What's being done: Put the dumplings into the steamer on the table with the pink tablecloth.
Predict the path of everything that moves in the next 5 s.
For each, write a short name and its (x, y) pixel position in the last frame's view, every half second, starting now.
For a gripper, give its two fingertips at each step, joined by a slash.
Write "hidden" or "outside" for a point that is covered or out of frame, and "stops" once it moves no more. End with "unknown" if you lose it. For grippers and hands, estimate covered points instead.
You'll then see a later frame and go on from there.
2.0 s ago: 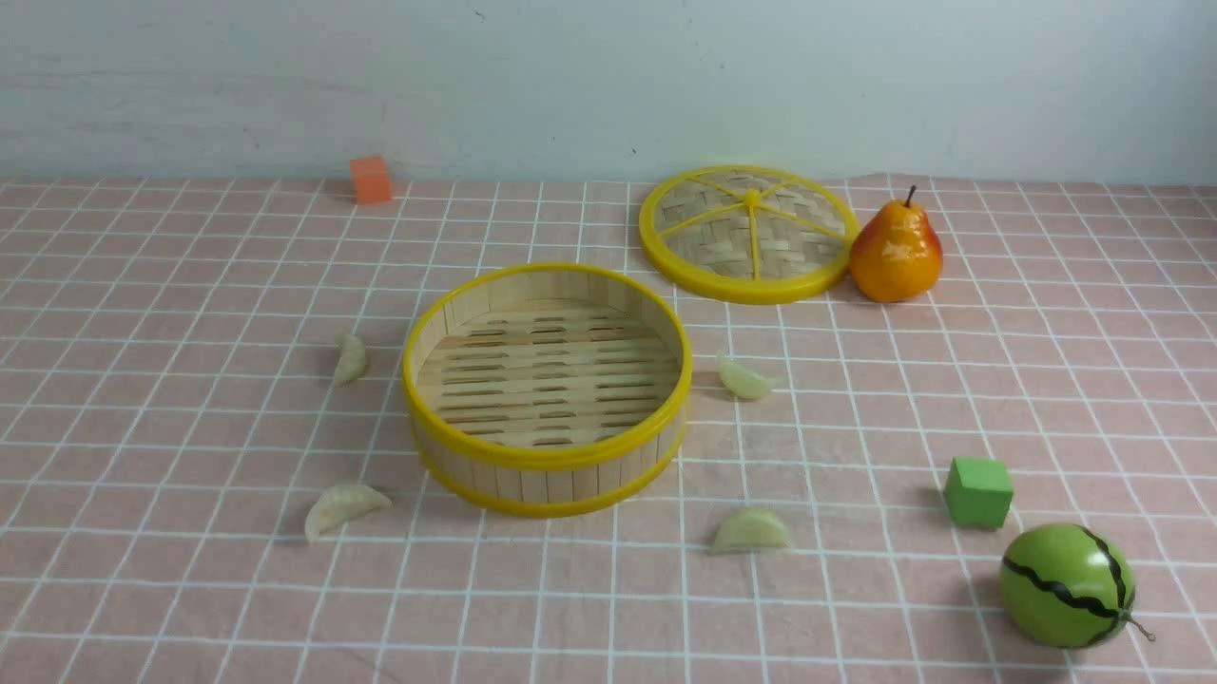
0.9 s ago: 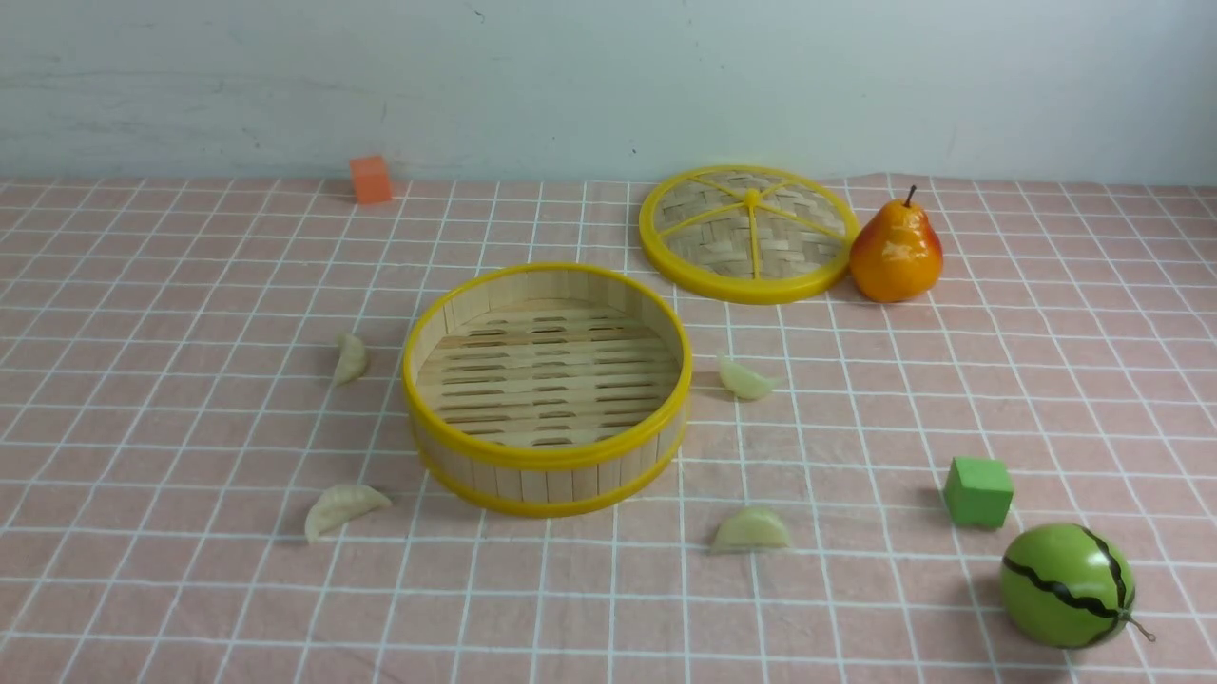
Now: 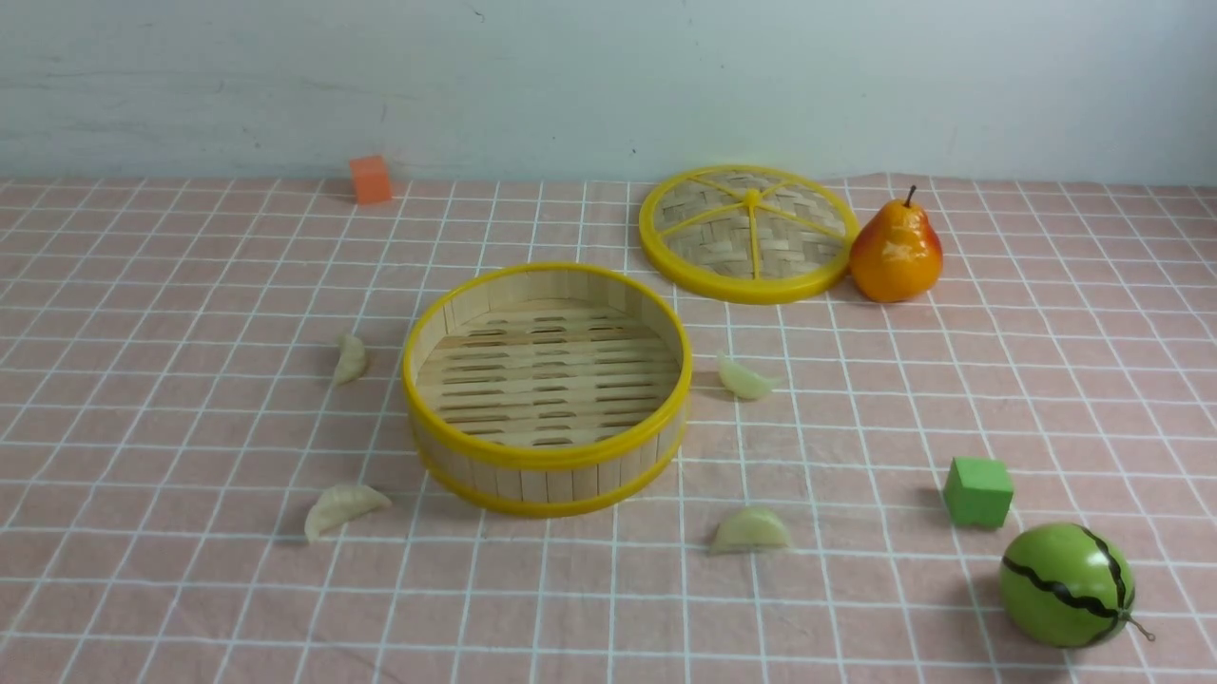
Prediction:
pale dumpling: (350, 359) (350, 359) (350, 359) (353, 317) (356, 276) (506, 365) (510, 363) (510, 363) hidden hidden (510, 363)
pale dumpling: (344, 507) (344, 507) (344, 507) (344, 507) (344, 507) (344, 507) (344, 507) (327, 520) hidden hidden (515, 427)
robot's left gripper: outside (72, 336)/(72, 336) (265, 319)/(304, 313) (336, 345)/(365, 342) (357, 265)/(378, 262) (508, 348)/(534, 349) (308, 263)/(382, 275) (323, 499)/(356, 516) (415, 387)/(443, 392) (492, 413)/(529, 440) (436, 178)/(520, 204)
robot's right gripper: outside (1206, 494)/(1210, 493) (1100, 514)/(1104, 513) (1084, 527)/(1087, 526) (1079, 525)/(1083, 524) (1073, 522)/(1078, 521) (1070, 525)/(1076, 524) (1057, 522)/(1062, 521) (1053, 510)/(1060, 510) (1051, 534)/(1064, 532) (810, 446)/(869, 414)

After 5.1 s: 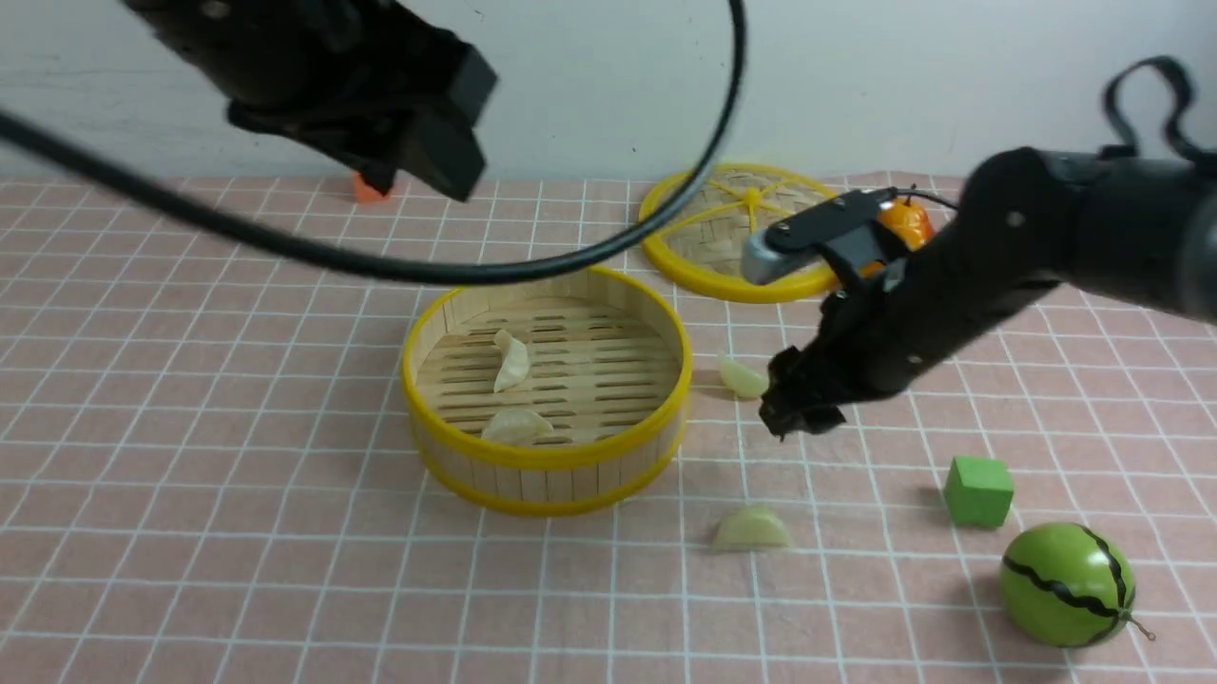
pale green dumpling: (745, 380) (694, 364) (642, 348) (605, 345) (597, 355) stops
pale green dumpling: (751, 530) (751, 530) (751, 530) (751, 530) (750, 532) (712, 504) (600, 407) (578, 399) (578, 414) stops
robot's left gripper: (387, 156)/(457, 174) (98, 639)/(98, 639) outside outside outside outside outside outside stops
robot's right gripper: (770, 421)/(825, 390) (725, 384)/(748, 366) (635, 239)/(660, 227) (554, 334)/(598, 307) (695, 456)/(738, 405) (745, 551)/(757, 521) (567, 367)/(588, 340) (590, 330)/(649, 261) (1166, 190)/(1170, 189) (1142, 597)/(1142, 597) outside

